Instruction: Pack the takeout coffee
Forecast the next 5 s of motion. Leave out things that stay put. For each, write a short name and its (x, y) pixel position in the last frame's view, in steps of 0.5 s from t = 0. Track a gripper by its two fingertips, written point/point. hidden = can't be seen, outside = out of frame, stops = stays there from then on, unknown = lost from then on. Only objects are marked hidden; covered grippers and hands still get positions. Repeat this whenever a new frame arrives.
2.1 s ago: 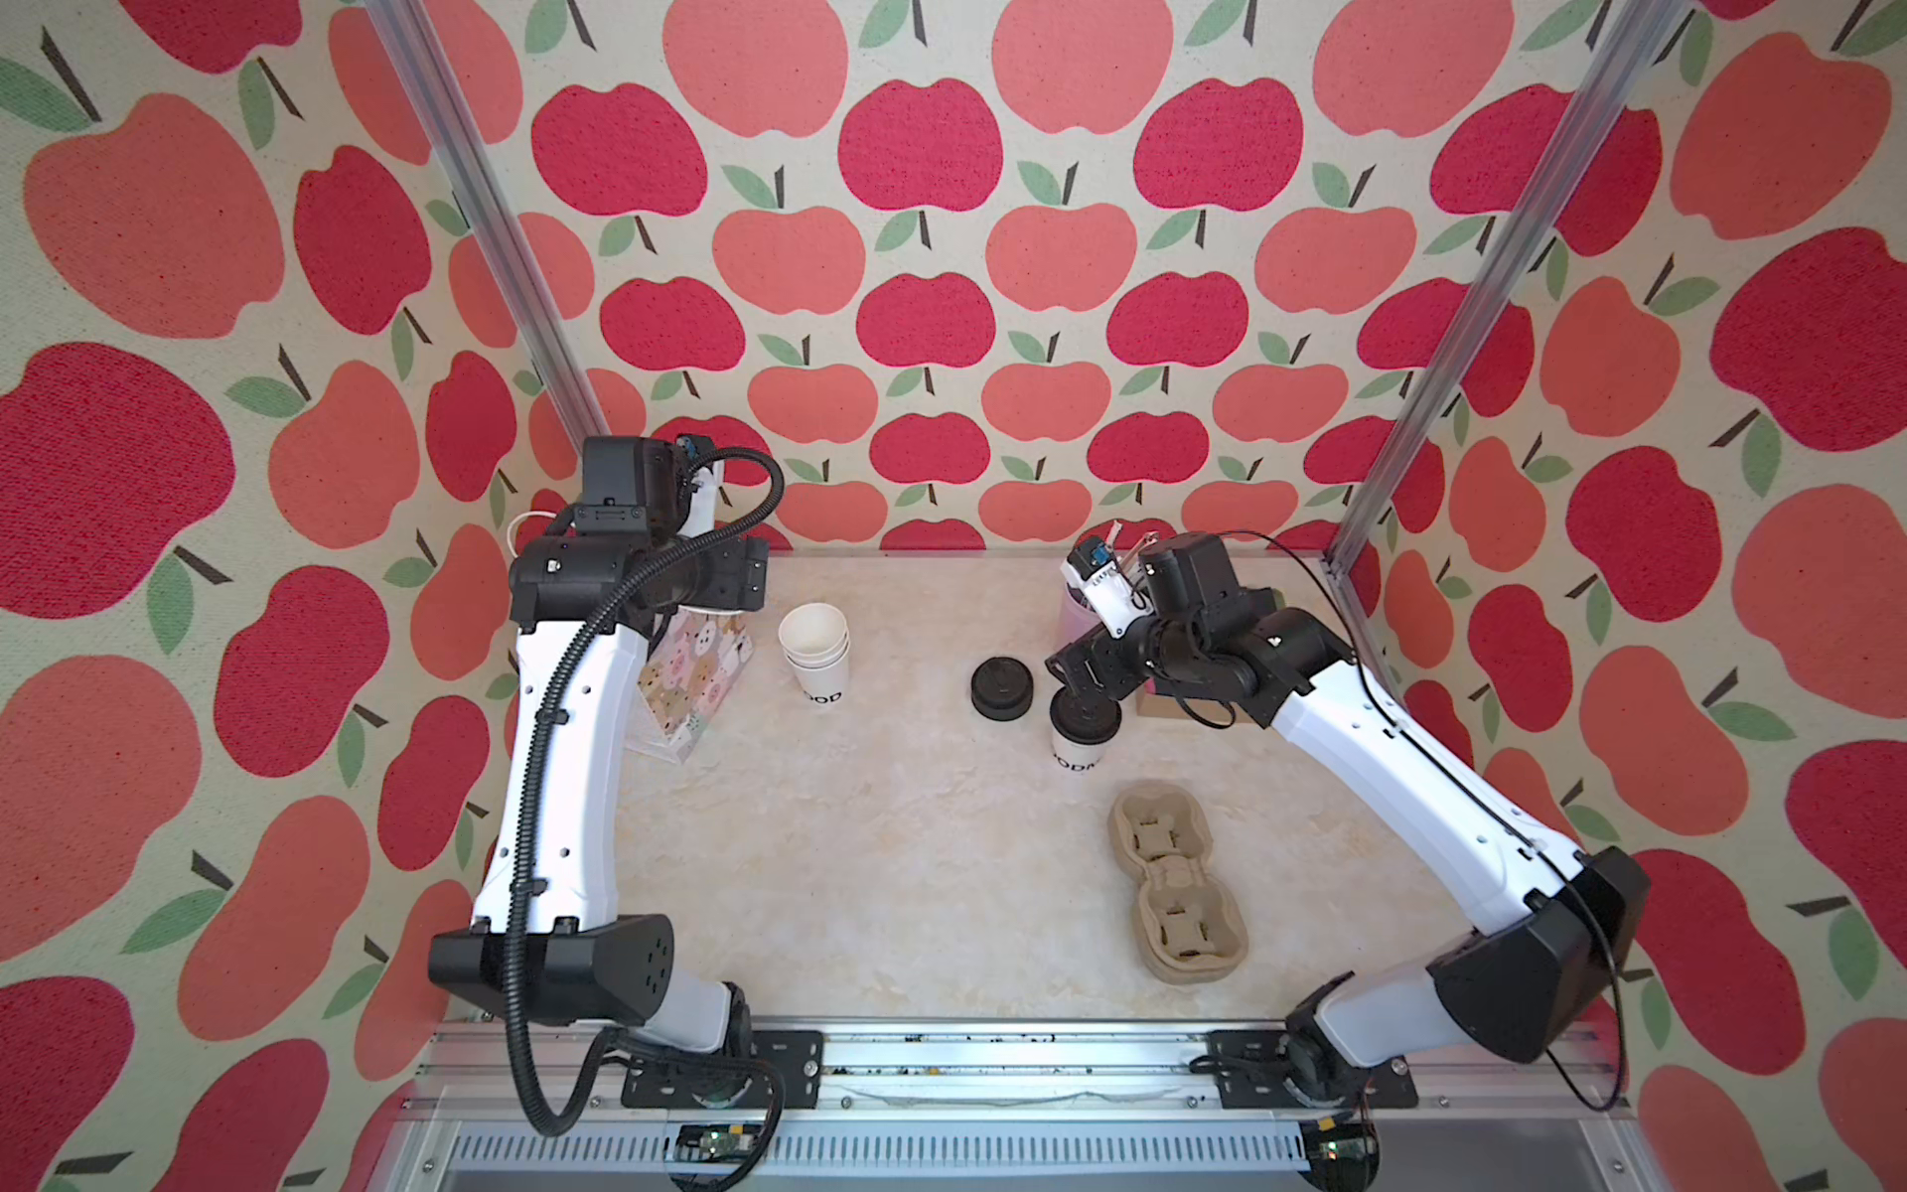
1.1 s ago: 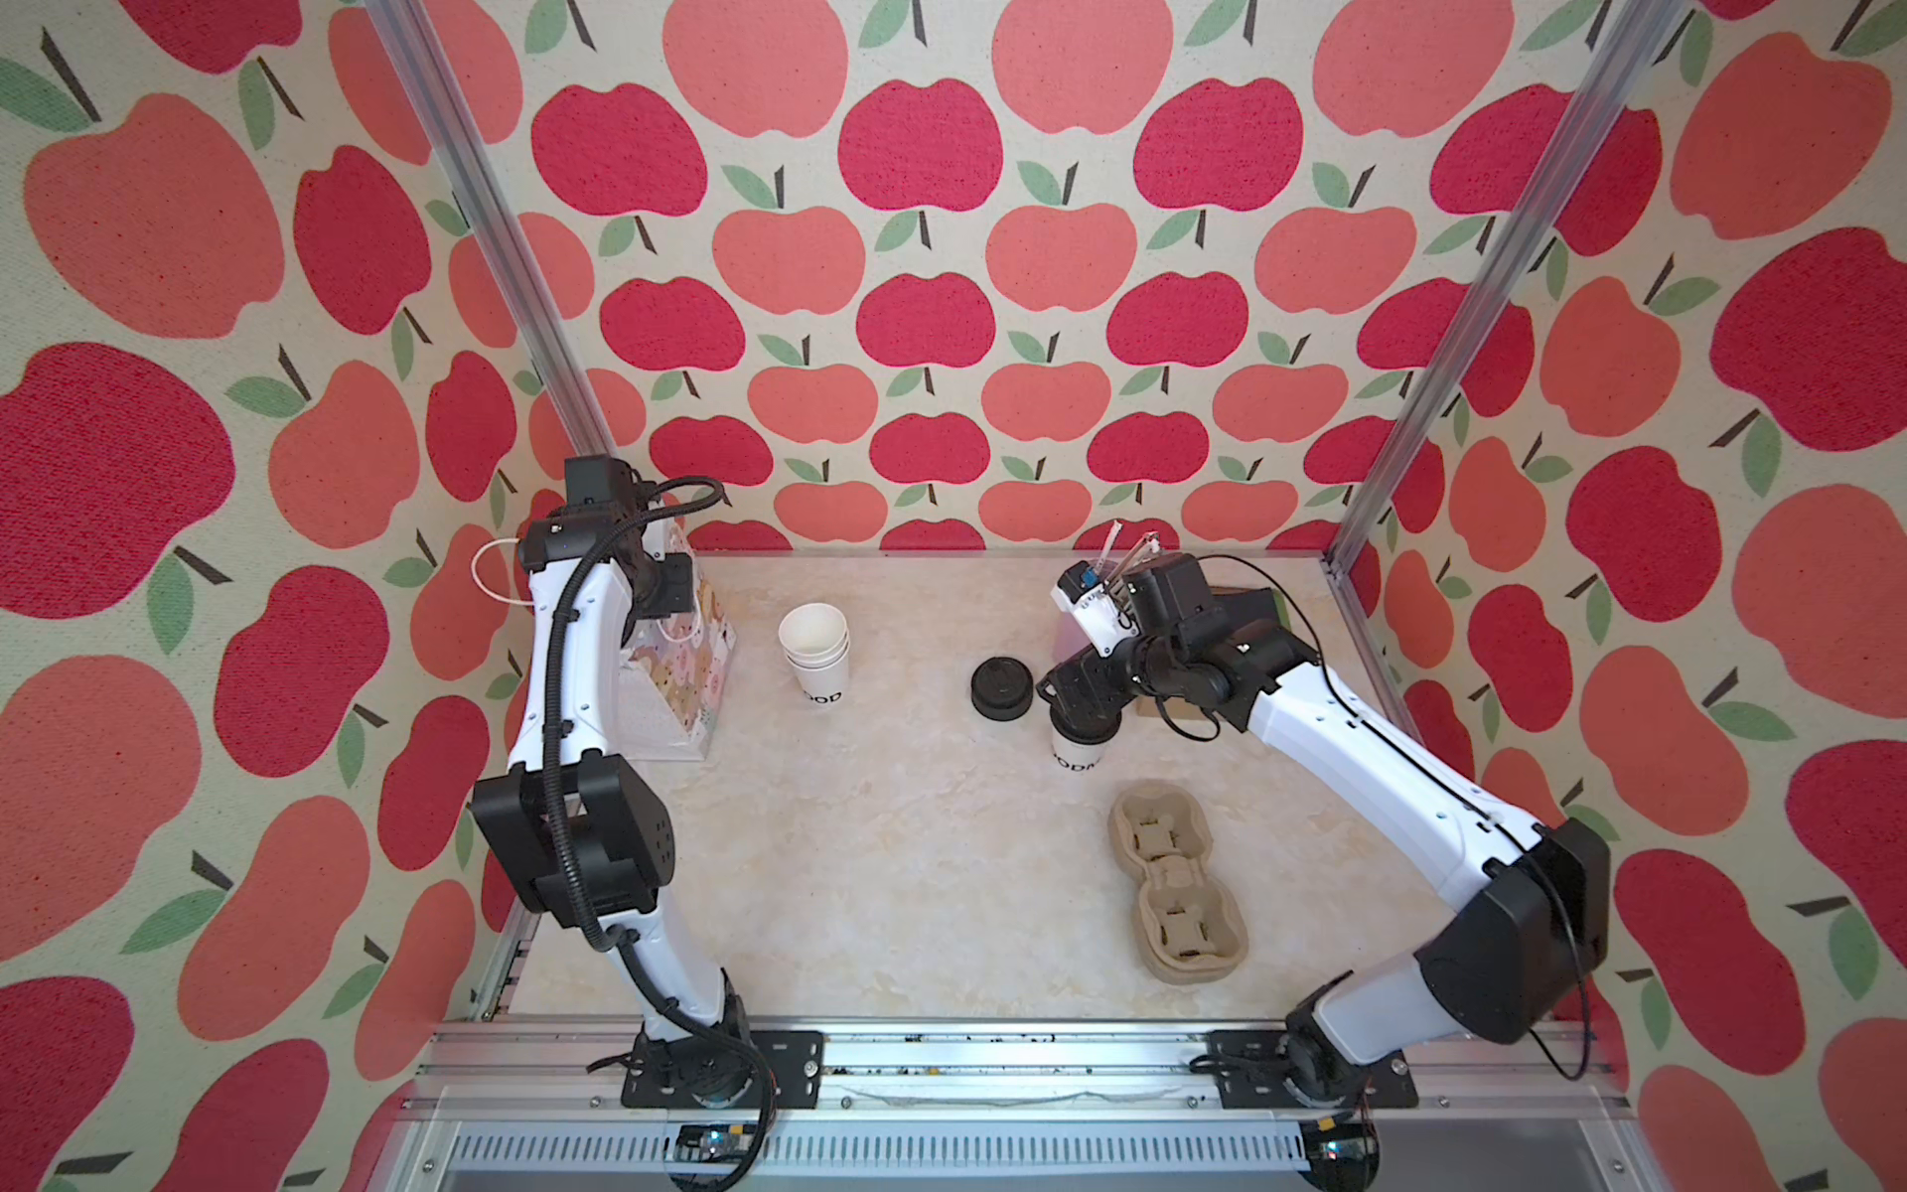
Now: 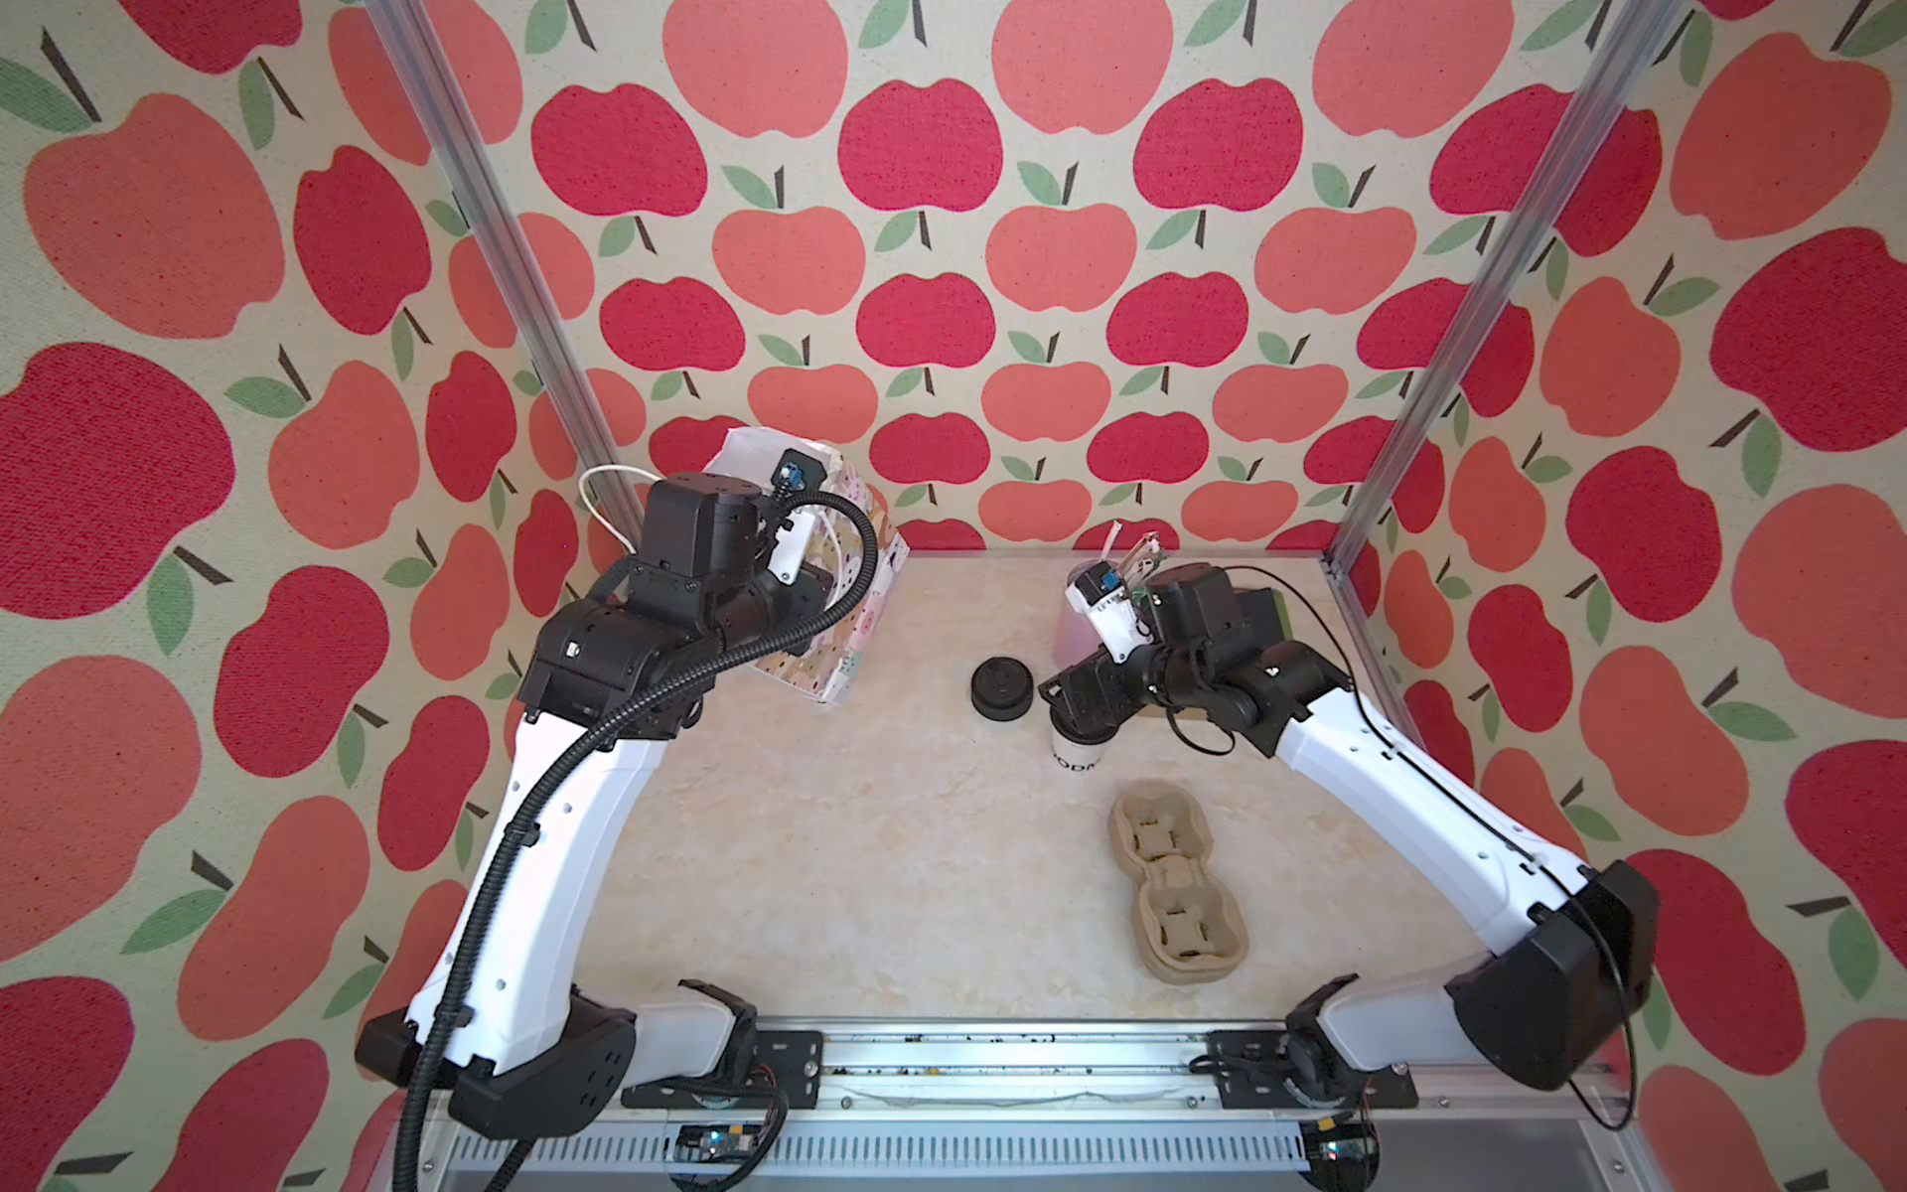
patterned paper gift bag: (784, 569) (870, 682) (885, 733) (864, 763) (855, 754) (858, 743) (852, 736) (813, 746) (824, 743) stops
left gripper: (814, 638)/(802, 644) (885, 712)/(873, 715) (897, 736)/(885, 739) (909, 748)/(897, 751) (921, 712)/(906, 721) (826, 690)/(814, 724) (802, 691)/(793, 748) (794, 662)/(785, 716) (781, 627)/(769, 669) (790, 616)/(772, 643) (796, 615)/(775, 635)
right gripper: (1040, 688)/(1073, 727) (1034, 697)/(1070, 733) (957, 748)/(992, 775) (939, 736)/(965, 766) (924, 724)/(953, 748) (935, 702)/(959, 728) (909, 662)/(930, 691) (862, 679)/(890, 709) (881, 678)/(903, 700) (945, 663)/(966, 697) (996, 654)/(1019, 696)

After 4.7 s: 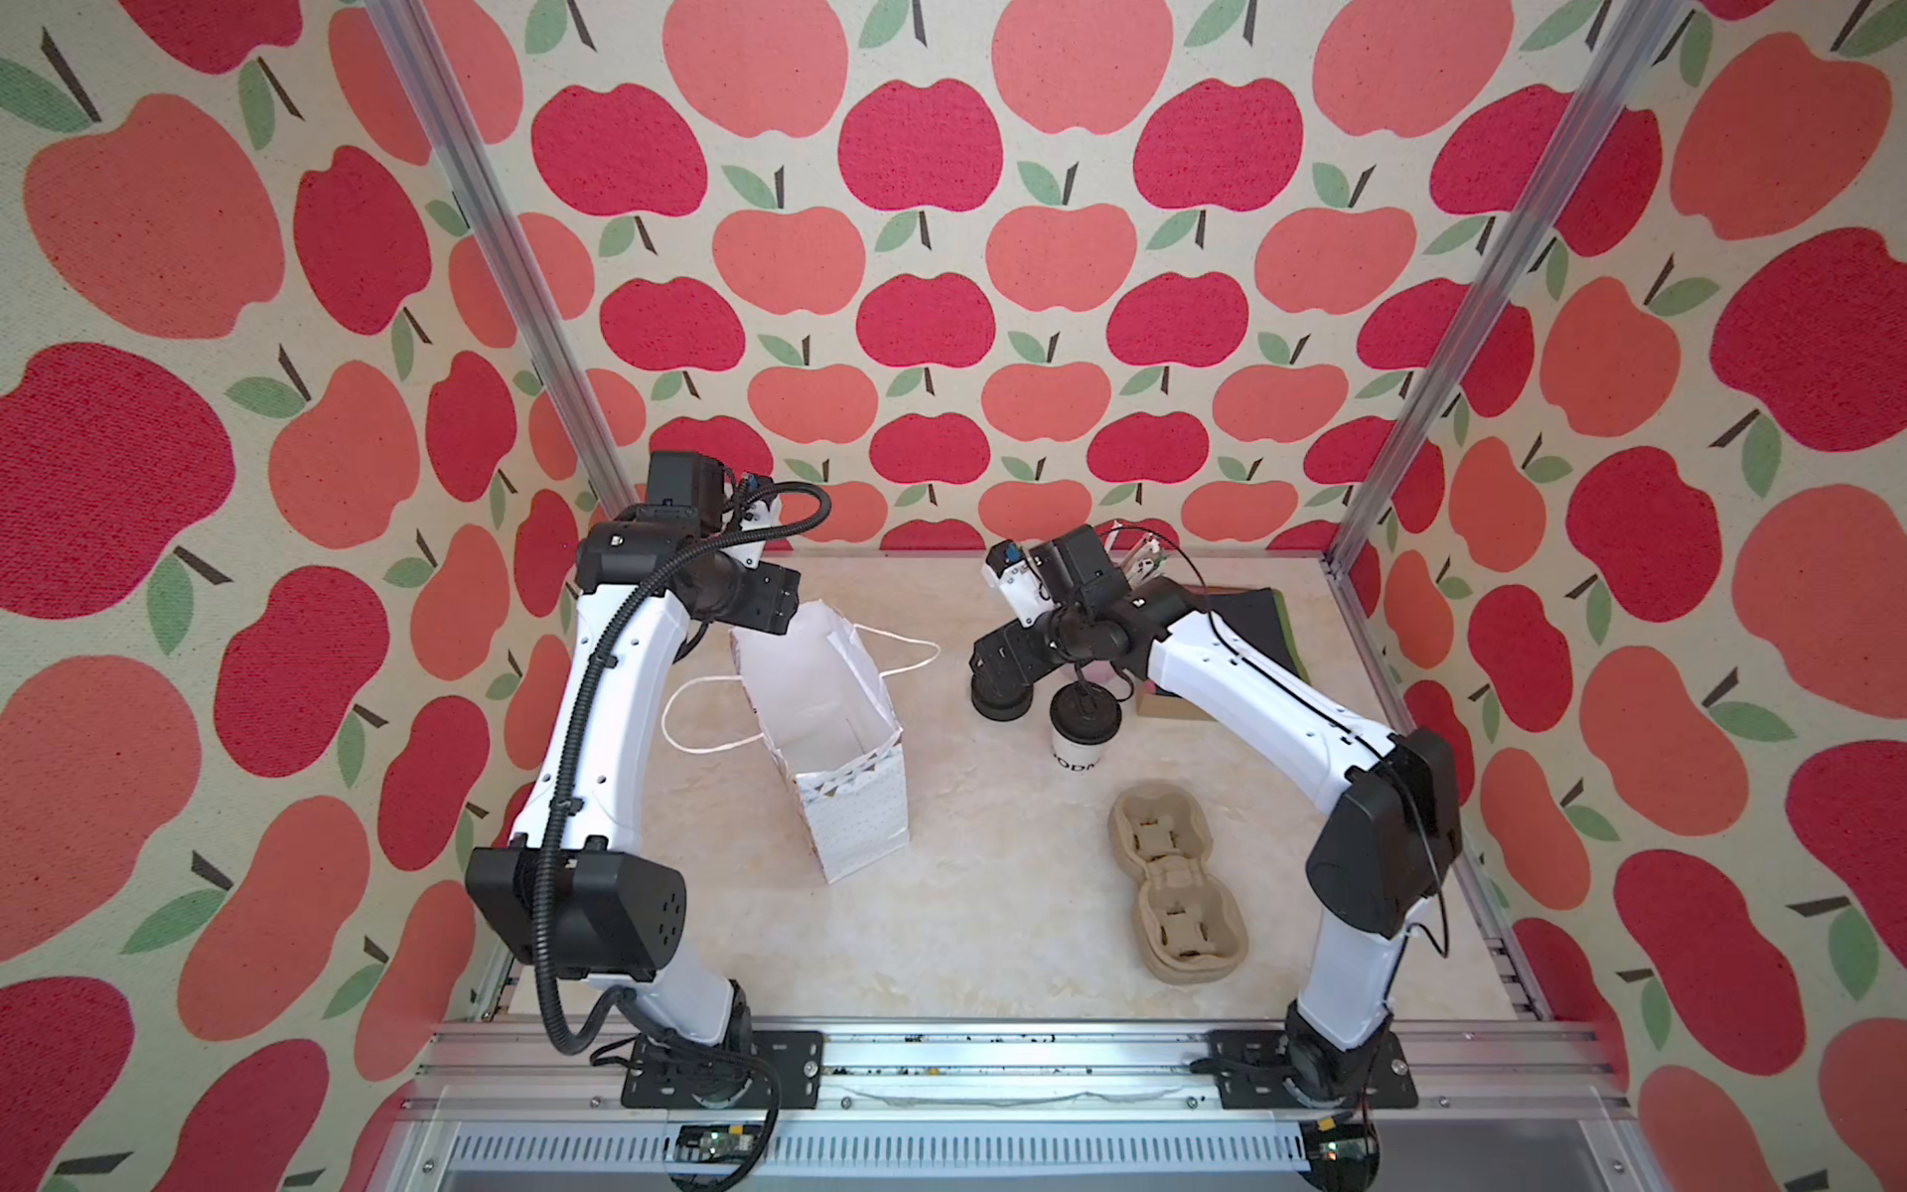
patterned paper gift bag: (828, 742) (828, 742) (831, 740) (863, 721) (889, 715) (900, 715) (905, 718) (927, 738) (929, 784) stops
left gripper: (796, 614)/(775, 635) (796, 617)/(775, 635) (788, 624)/(777, 635) (796, 626)/(787, 635) (811, 635)/(804, 644) (819, 645)/(812, 656) (825, 654)/(816, 666) (852, 667)/(843, 679) (874, 691)/(865, 702) stops
right gripper: (974, 656)/(995, 697) (1011, 653)/(1035, 695) (1031, 653)/(1057, 694) (1063, 664)/(1088, 708) (1085, 680)/(1107, 725) (1103, 696)/(1123, 743) (1117, 709)/(1135, 759) (1114, 719)/(1135, 769) (1116, 725)/(1137, 775) (1122, 742)/(1147, 789) (1135, 766)/(1161, 811)

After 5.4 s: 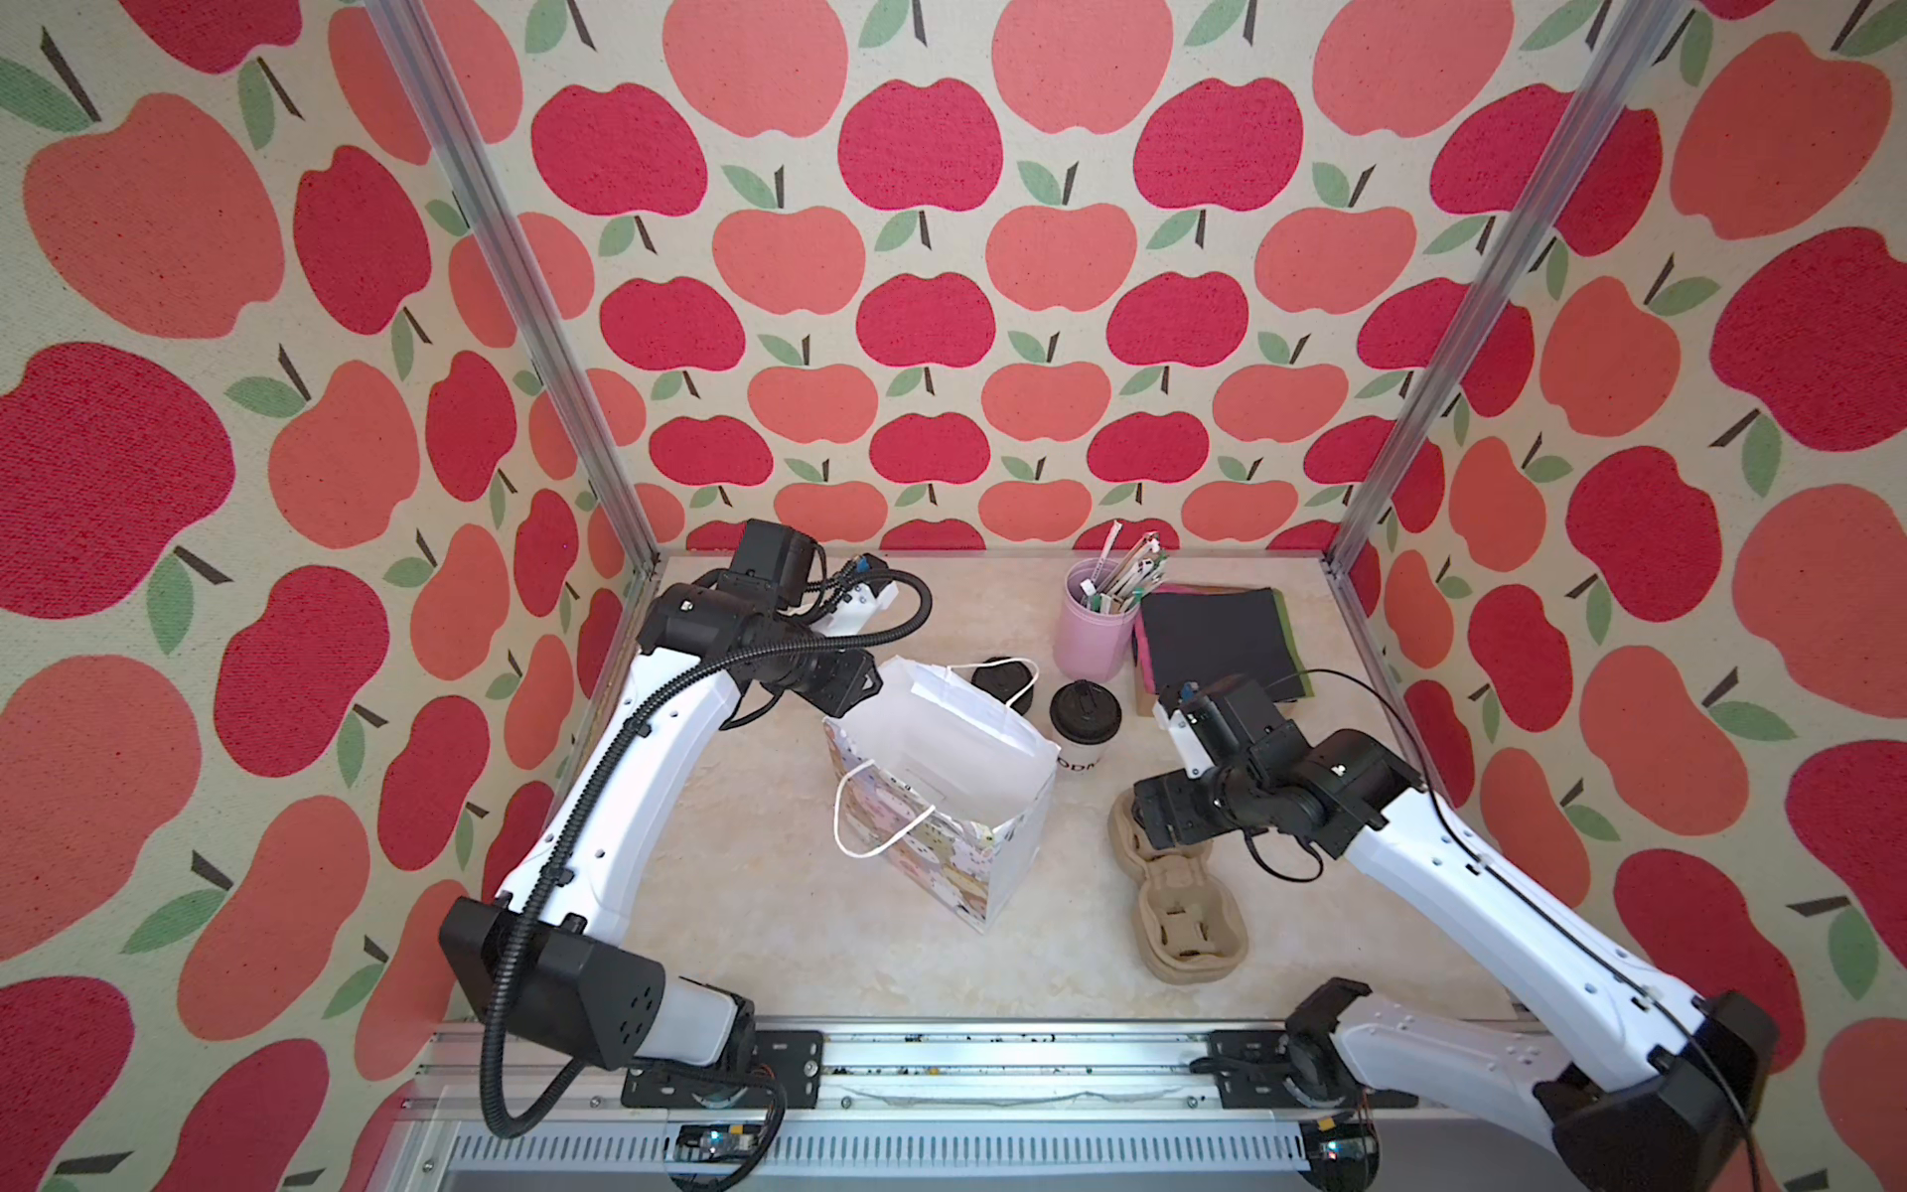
right gripper: (1132, 805)/(1156, 849) (1133, 818)/(1154, 866) (1142, 845)/(1165, 892) (1153, 865)/(1174, 910) (1156, 867)/(1176, 911) (1159, 861)/(1174, 900) (1159, 862)/(1173, 895) (1156, 867)/(1168, 891) stops

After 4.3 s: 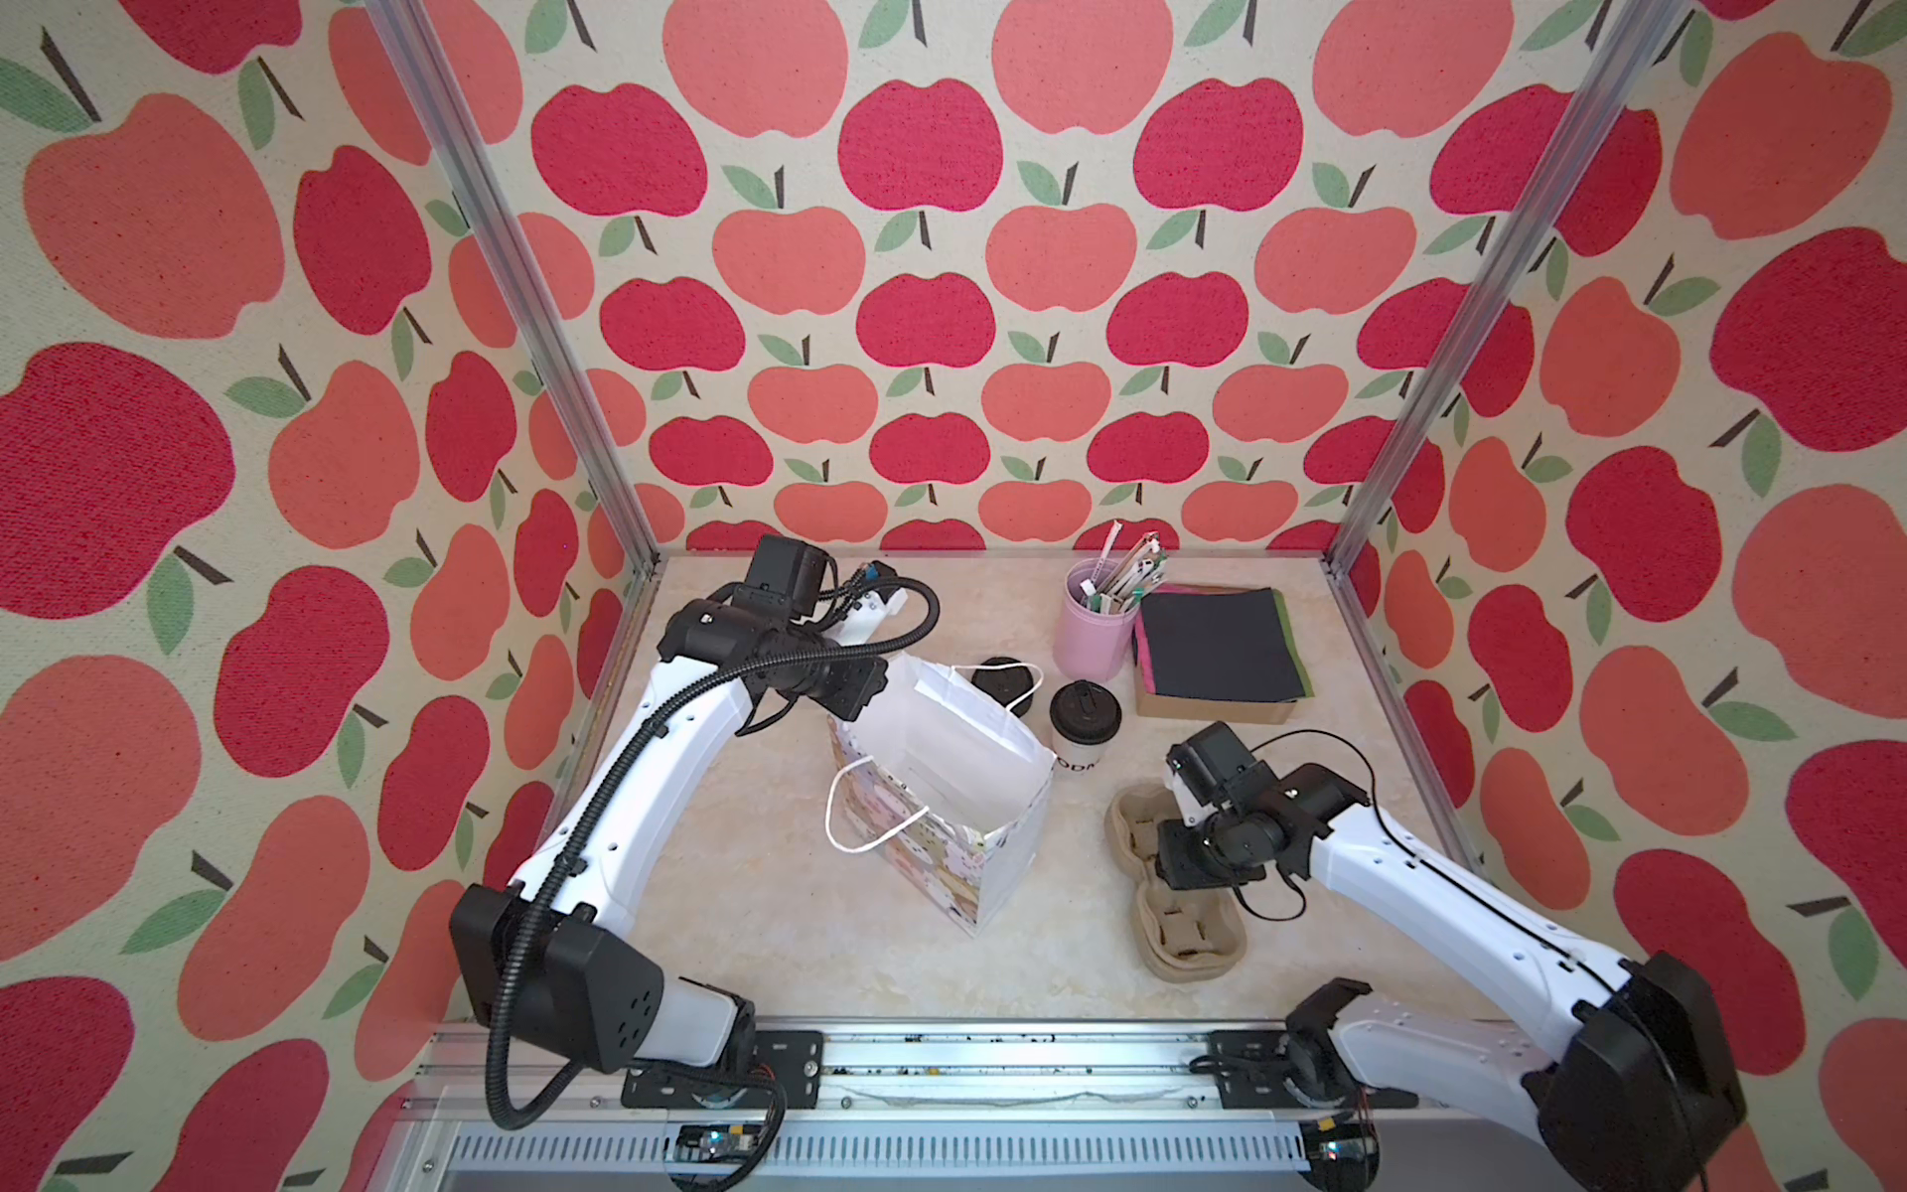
brown pulp cup carrier: (1174, 876) (1173, 876) (1172, 876) (1172, 874) (1176, 864) (1185, 819) (1163, 732) (1079, 669) (998, 644) (983, 648) (972, 655)
right gripper: (1153, 864)/(1162, 885) (1152, 865)/(1161, 885) (1151, 866)/(1160, 885) (1151, 865)/(1160, 884) (1155, 855)/(1164, 876) (1162, 813)/(1172, 833) (1145, 727)/(1157, 745) (1059, 668)/(1071, 683) (986, 641)/(998, 656) (967, 649)/(979, 664) (954, 656)/(966, 671)

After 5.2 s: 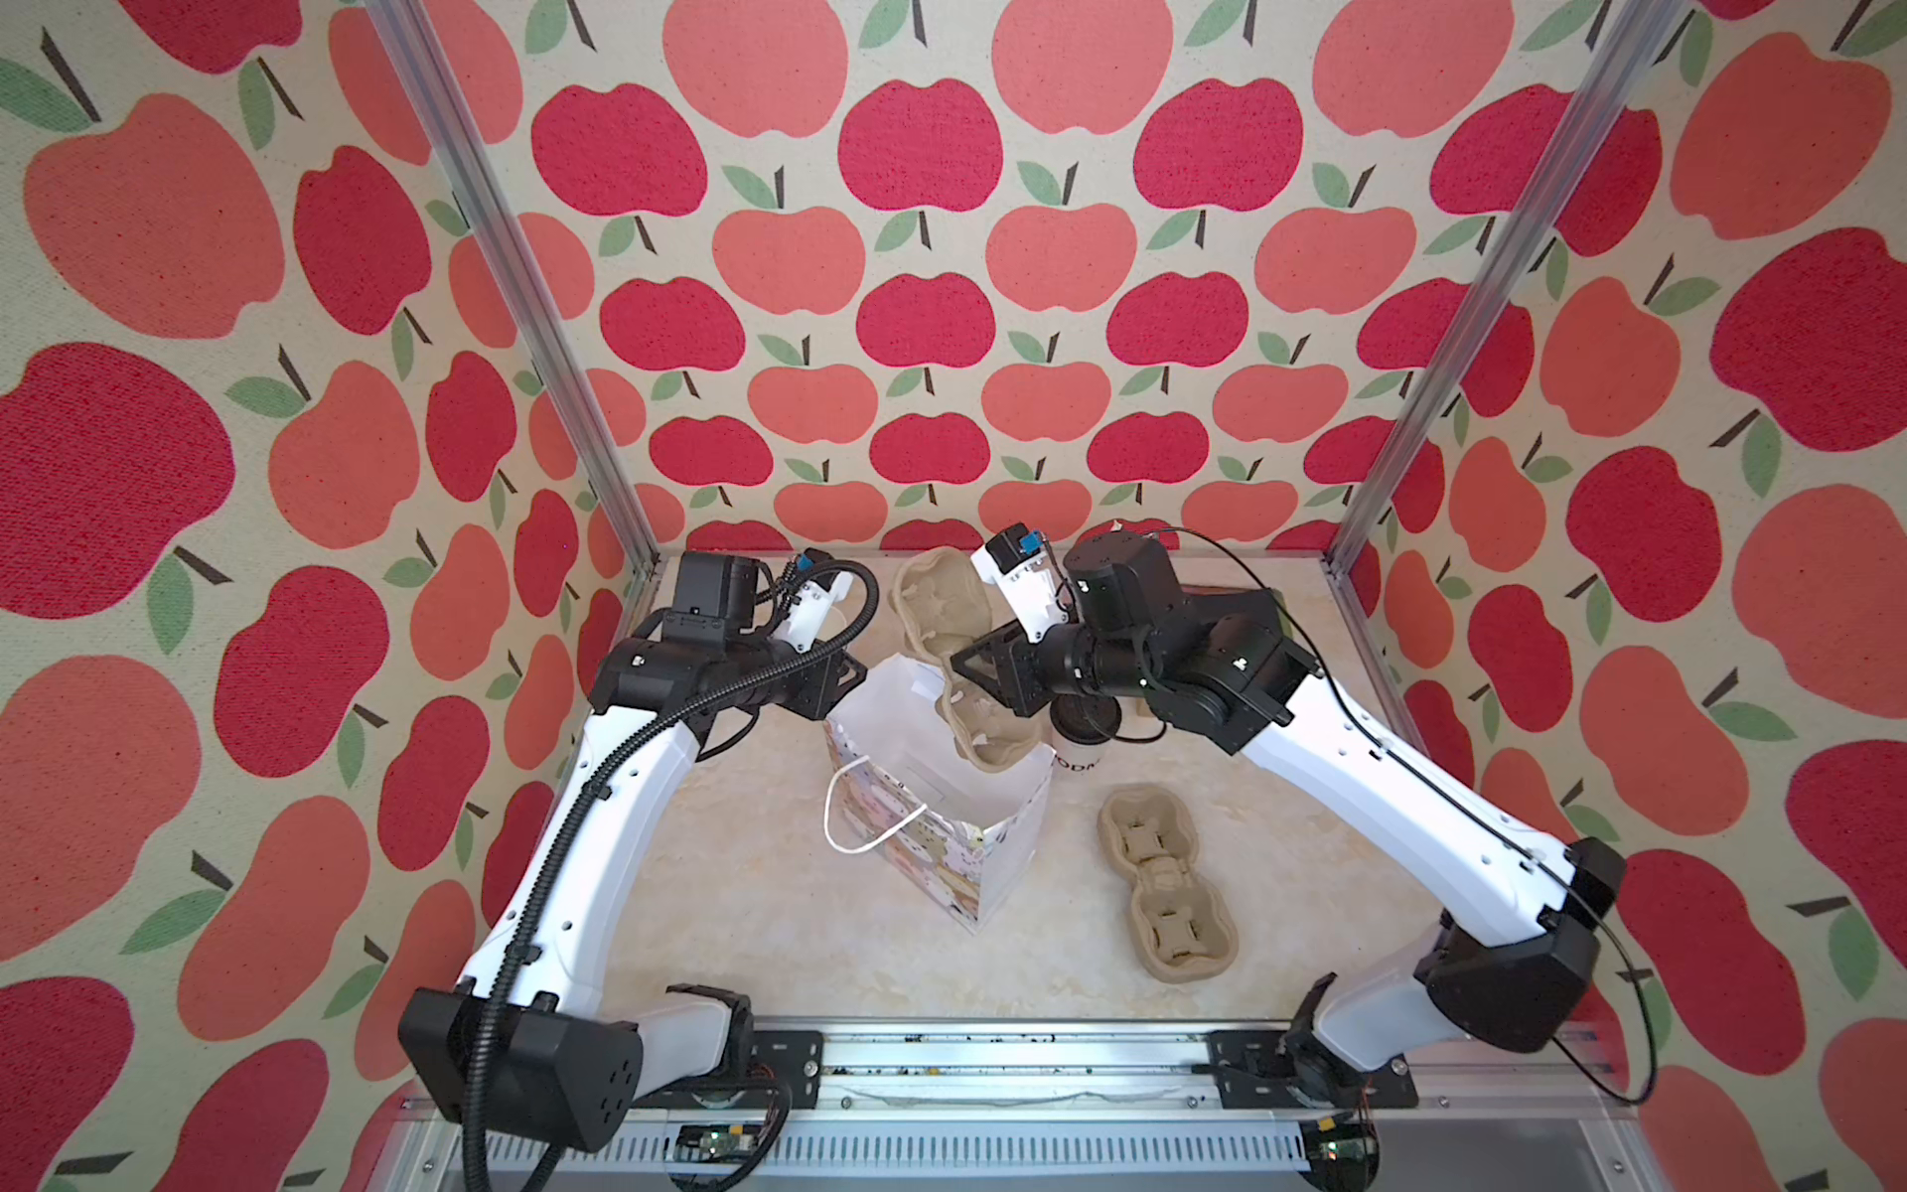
brown pulp cup carrier: (968, 659) (962, 667) (952, 675) (935, 683) (933, 692) (933, 725) (933, 739) (933, 747) (934, 755) (937, 763) (939, 772)
right gripper: (950, 659)/(962, 673) (944, 669)/(956, 683) (934, 678)/(946, 693) (914, 687)/(926, 701) (913, 697)/(925, 712) (921, 725)/(933, 737) (923, 742)/(935, 754) (917, 746)/(929, 761) (911, 752)/(923, 766) (910, 760)/(922, 775) (913, 769)/(925, 784)

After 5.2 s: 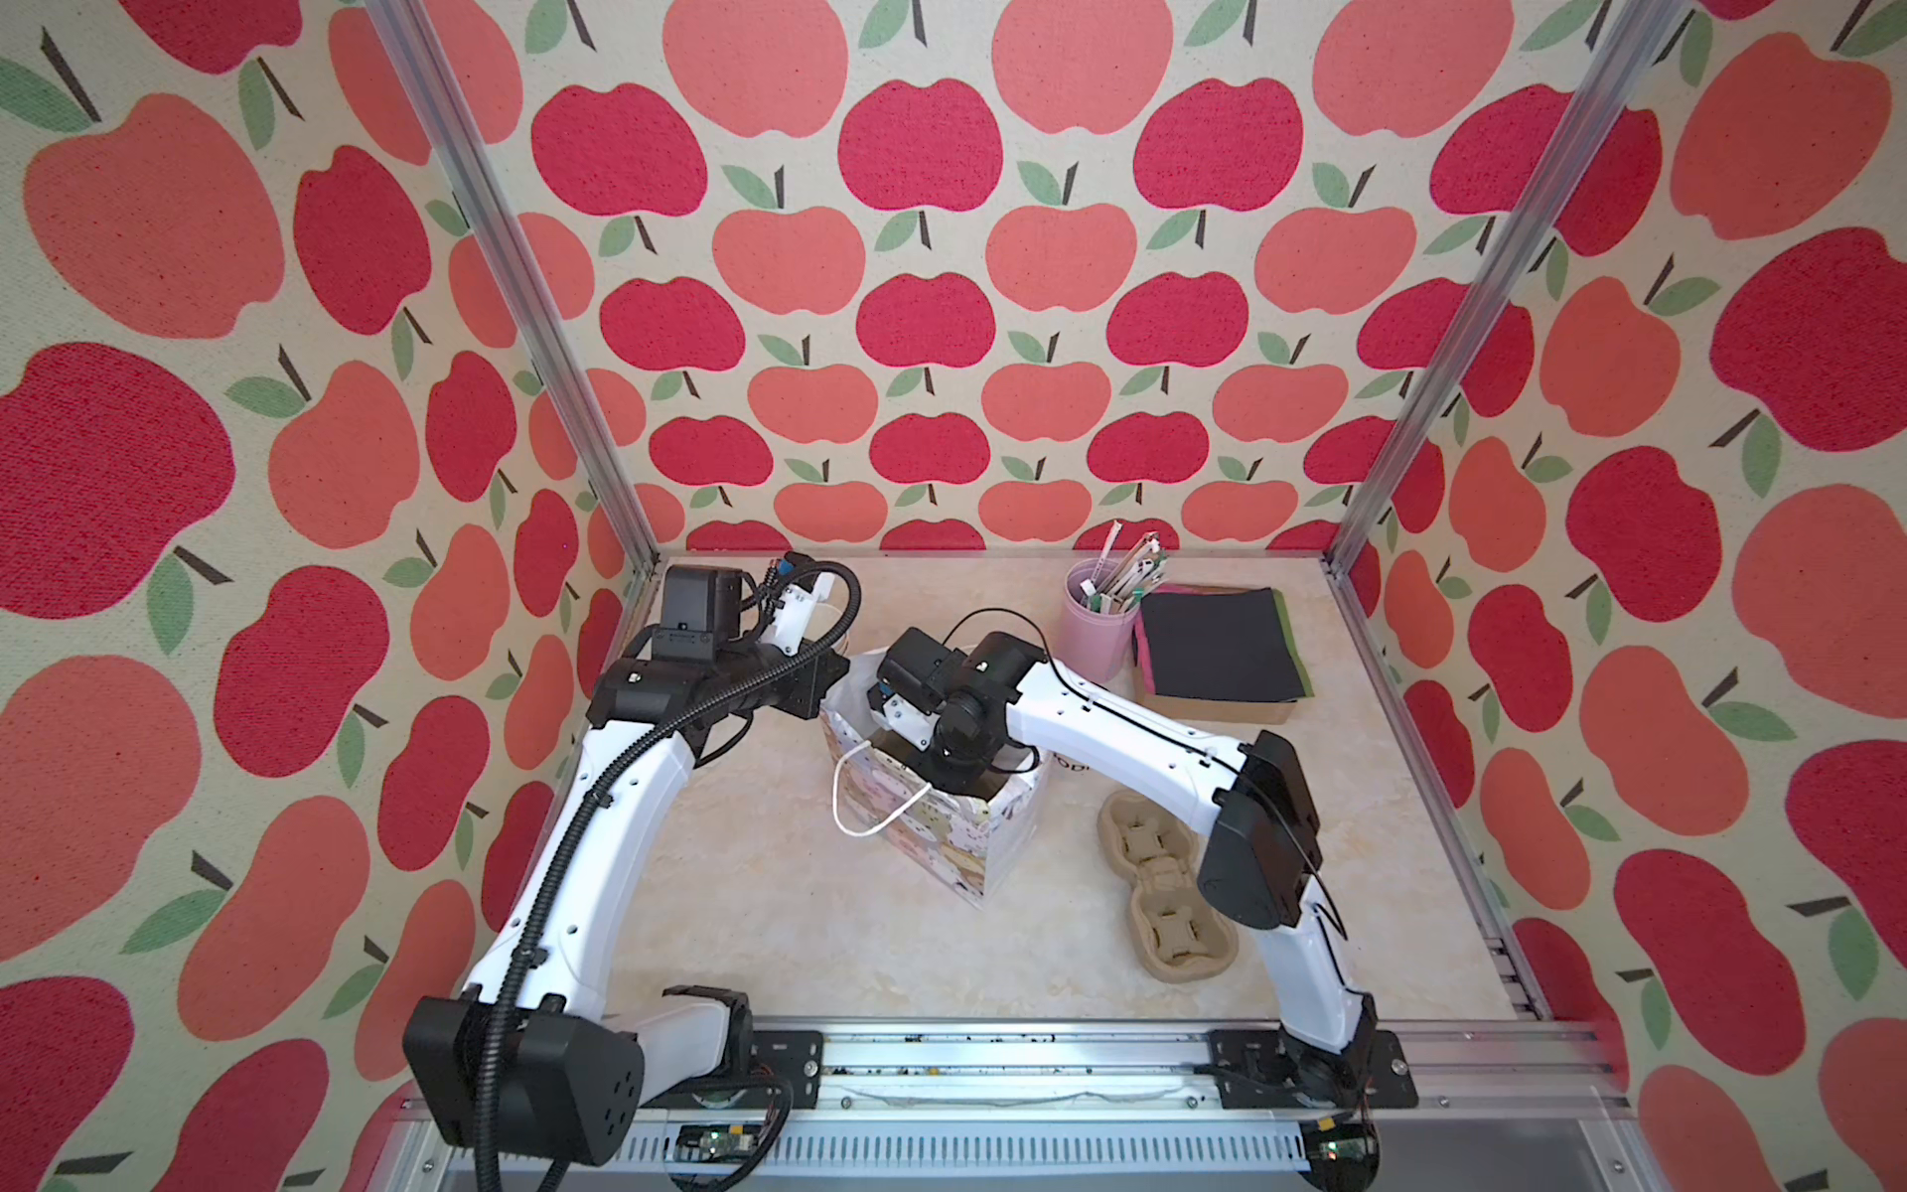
right gripper: (915, 772)/(927, 787) (918, 779)/(930, 794) (922, 785)/(934, 800) (924, 787)/(936, 802) (920, 783)/(939, 805) (916, 775)/(942, 804) (909, 763)/(937, 793) (901, 747)/(931, 778) (898, 727)/(928, 761) (904, 700)/(936, 737) (967, 649)/(999, 693)

